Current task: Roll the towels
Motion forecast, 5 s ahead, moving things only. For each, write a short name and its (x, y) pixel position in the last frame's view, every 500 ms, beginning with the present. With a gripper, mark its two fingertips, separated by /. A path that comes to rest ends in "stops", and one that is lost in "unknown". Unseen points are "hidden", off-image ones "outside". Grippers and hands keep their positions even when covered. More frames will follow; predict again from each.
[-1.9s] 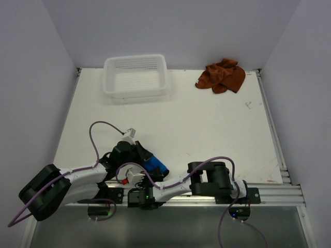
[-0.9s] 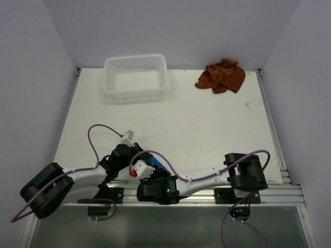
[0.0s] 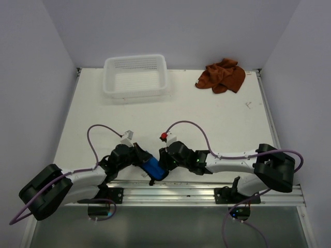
blue rolled towel: (153, 167) (153, 167) (151, 168) (150, 164) (148, 158) (148, 158) (148, 161) (151, 162) stops
robot's left gripper: (151, 155)/(152, 155) (151, 155)/(151, 155) (150, 155)/(150, 155) (146, 142)/(148, 141) (146, 134)/(148, 134) (150, 136)/(151, 135) (146, 145)/(148, 145) (145, 150)/(147, 150) stops
robot's right gripper: (158, 165)/(162, 162) (157, 168)/(162, 165) (157, 168)/(158, 168) (158, 170)/(158, 170) (155, 159)/(155, 159) (153, 161)/(153, 161) (151, 163)/(152, 163) (154, 165)/(154, 163) (155, 166)/(157, 162) (153, 169)/(157, 164) (152, 169)/(160, 161)

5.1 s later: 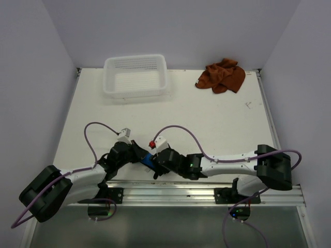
blue rolled towel: (152, 162) (152, 162) (152, 162) (151, 162) (149, 161) (146, 150) (138, 111) (141, 94) (147, 85) (153, 76) (162, 78)
white plastic basket: (136, 77) (136, 77) (136, 77) (136, 77) (136, 77) (136, 77) (136, 77) (136, 77) (137, 78) (138, 79) (144, 81)
robot's left gripper: (147, 152)/(147, 152) (147, 152)/(147, 151) (146, 152)/(147, 152) (144, 153)/(145, 153) (138, 143)/(140, 143) (129, 131)/(132, 130) (124, 132)/(125, 132) (125, 140)/(126, 140) (127, 143)/(128, 143) (129, 143)/(130, 143) (131, 143)/(132, 143)
robot's right gripper: (154, 166)/(162, 159) (158, 168)/(165, 162) (159, 171)/(164, 166) (158, 171)/(160, 169) (158, 171)/(160, 169) (157, 159)/(159, 158) (150, 124)/(152, 123) (139, 82)/(141, 81) (154, 82)/(156, 82) (155, 83)/(157, 83) (166, 86)/(168, 87)

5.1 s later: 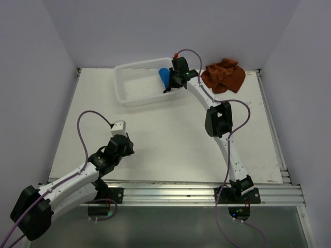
robot's left gripper: (131, 143)/(132, 143) (132, 145)/(133, 145) (133, 145)/(134, 145) (140, 120)/(142, 119) (154, 82)/(155, 82) (162, 90)/(162, 90) (163, 90)/(164, 90) (162, 91)/(163, 91) (162, 93)/(163, 93) (160, 90)/(162, 89) (151, 79)/(158, 77)
robot's right gripper: (168, 86)/(170, 86) (167, 86)/(170, 87) (166, 86)/(170, 87) (166, 87)/(169, 87) (166, 88)/(168, 88) (166, 91)/(168, 91) (165, 91)/(169, 92) (160, 87)/(171, 88) (164, 85)/(174, 87) (178, 70)/(189, 73) (200, 72)/(208, 75)

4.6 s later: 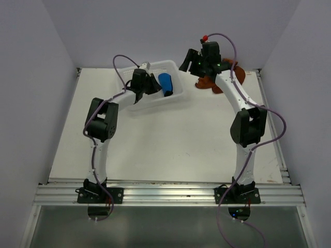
brown towel: (221, 76) (221, 77) (219, 81) (213, 94) (207, 106) (197, 119) (187, 133) (184, 137) (178, 137) (169, 139) (175, 149)
robot's left gripper: (159, 89)/(161, 88) (151, 78)/(157, 77) (147, 89)/(154, 90) (158, 117)/(164, 118) (146, 122)/(153, 123) (141, 138)/(147, 139) (142, 147)/(147, 147) (142, 151)/(147, 150) (143, 150)/(147, 150) (141, 127)/(147, 128) (141, 137)/(147, 138)
robot's right gripper: (180, 69)/(191, 73) (202, 72)/(211, 75) (212, 86)/(221, 90) (217, 88)/(217, 88) (201, 117)/(201, 117) (178, 127)/(186, 127) (169, 144)/(175, 142) (180, 161)/(185, 157) (183, 157)/(183, 157) (186, 102)/(186, 102) (209, 124)/(209, 124)

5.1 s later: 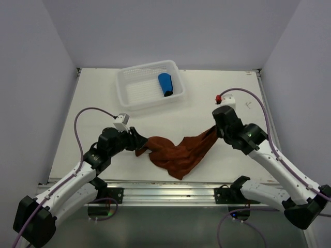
brown towel: (179, 153) (181, 155) (182, 156) (182, 155) (185, 154) (197, 146) (199, 145) (199, 145) (199, 144) (199, 141) (199, 139)
robot's left gripper: (142, 139)/(147, 139) (142, 145)/(148, 145) (141, 144)/(147, 144) (141, 145)/(147, 146) (140, 146)/(146, 147) (140, 147)/(146, 148) (151, 144)/(157, 146) (161, 141)/(162, 142) (159, 127)/(159, 127) (145, 136)/(145, 136) (141, 148)/(141, 148)
robot's right gripper: (222, 127)/(222, 127) (213, 130)/(221, 131) (188, 151)/(194, 148) (189, 151)/(193, 150) (202, 125)/(202, 125) (232, 114)/(232, 114) (226, 120)/(226, 120) (224, 119)/(224, 119) (234, 114)/(234, 114) (248, 109)/(248, 109) (261, 111)/(261, 111)

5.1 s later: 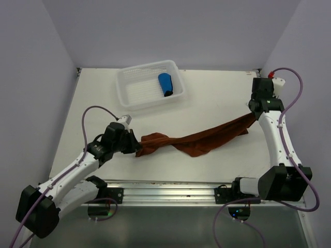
brown towel: (199, 138) (198, 139) (198, 139) (198, 139) (197, 137) (189, 127) (182, 114) (181, 107) (183, 121) (182, 126) (182, 130)
robot's left gripper: (140, 147)/(141, 147) (131, 134)/(141, 133) (152, 150)/(156, 152) (150, 157)/(154, 160) (152, 157)/(153, 158) (139, 130)/(139, 130) (108, 107)/(108, 107) (104, 97)/(104, 97) (101, 113)/(101, 113) (114, 119)/(114, 119) (123, 114)/(123, 114)
robot's right gripper: (264, 111)/(264, 111) (263, 111)/(263, 111) (259, 110)/(259, 110) (256, 110)/(256, 110) (256, 110)/(256, 110) (256, 109)/(256, 109) (258, 91)/(258, 91) (260, 87)/(260, 87) (271, 106)/(271, 106) (256, 109)/(256, 109) (245, 102)/(245, 102)

